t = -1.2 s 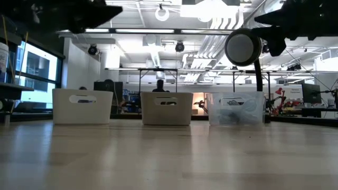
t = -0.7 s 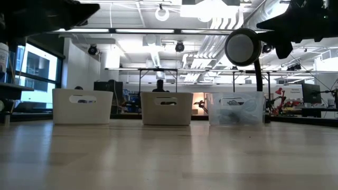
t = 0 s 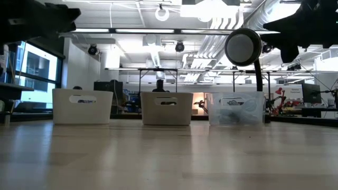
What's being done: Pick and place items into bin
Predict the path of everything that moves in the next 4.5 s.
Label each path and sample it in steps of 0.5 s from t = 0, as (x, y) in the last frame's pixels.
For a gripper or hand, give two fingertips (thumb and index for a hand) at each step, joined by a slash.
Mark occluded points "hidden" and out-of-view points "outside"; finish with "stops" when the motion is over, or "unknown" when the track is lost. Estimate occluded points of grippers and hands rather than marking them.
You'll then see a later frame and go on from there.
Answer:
left black robot hand: (74, 27)/(80, 12) (69, 27)/(69, 15) (69, 28)/(72, 16) stops
right black robot hand: (286, 62)/(260, 37) (290, 70)/(262, 50) (293, 73)/(262, 57) stops
robot's left gripper: (79, 3)/(79, 3) (65, 4)/(65, 4) (69, 6)/(69, 6) stops
robot's right gripper: (262, 27)/(258, 37) (264, 40)/(261, 49) (263, 50)/(261, 57) stops

